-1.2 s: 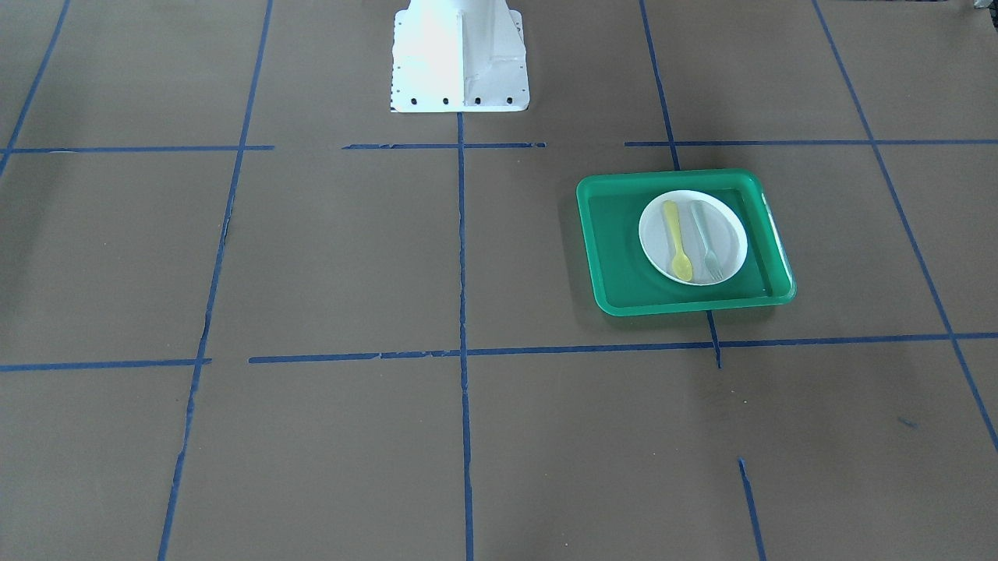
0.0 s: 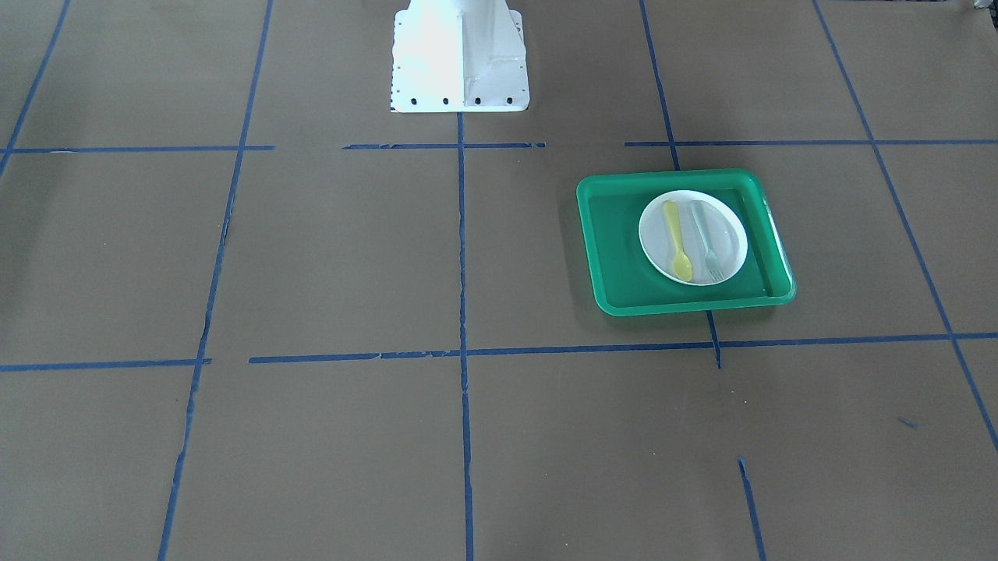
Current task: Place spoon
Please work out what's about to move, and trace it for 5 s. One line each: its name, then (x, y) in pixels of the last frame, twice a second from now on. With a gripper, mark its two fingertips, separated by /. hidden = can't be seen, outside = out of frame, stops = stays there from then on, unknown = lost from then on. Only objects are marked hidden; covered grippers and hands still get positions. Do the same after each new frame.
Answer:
robot's left gripper: outside (917, 241)/(853, 230) (771, 251)/(715, 244) (716, 248)/(667, 243) (698, 248)/(665, 245) (690, 247)/(661, 244) (687, 247)/(665, 245) (684, 247)/(666, 246) (678, 246)/(670, 246) (686, 244)/(677, 243) (642, 251)/(633, 252)

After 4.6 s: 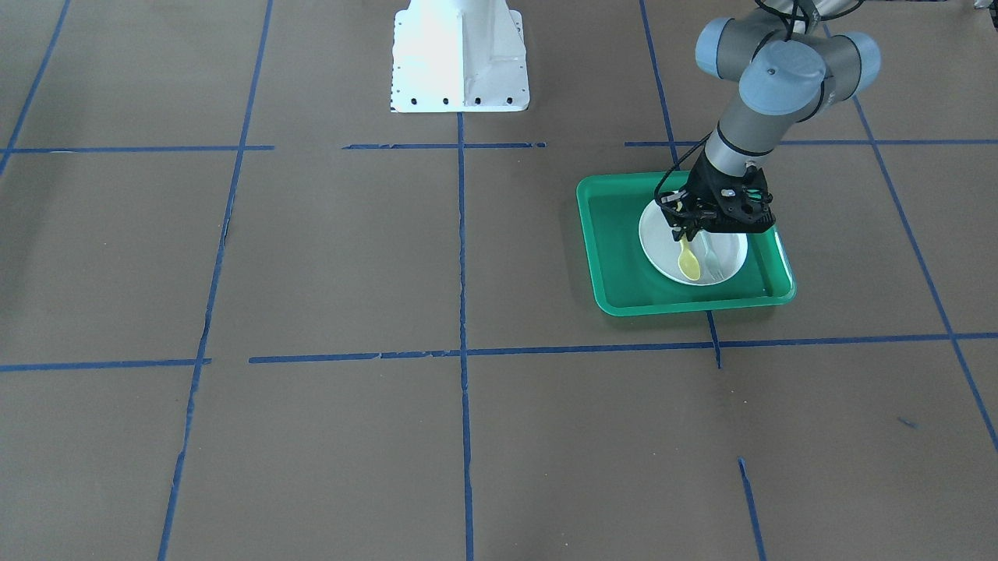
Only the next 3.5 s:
yellow plastic spoon: (685, 243) (653, 245) (624, 246) (620, 250) stops
robot's left gripper: (684, 243)/(675, 243) (634, 250)/(625, 251) (622, 246)/(613, 247) (646, 241)/(603, 244) (758, 246)/(697, 244) outside/(929, 221) outside outside

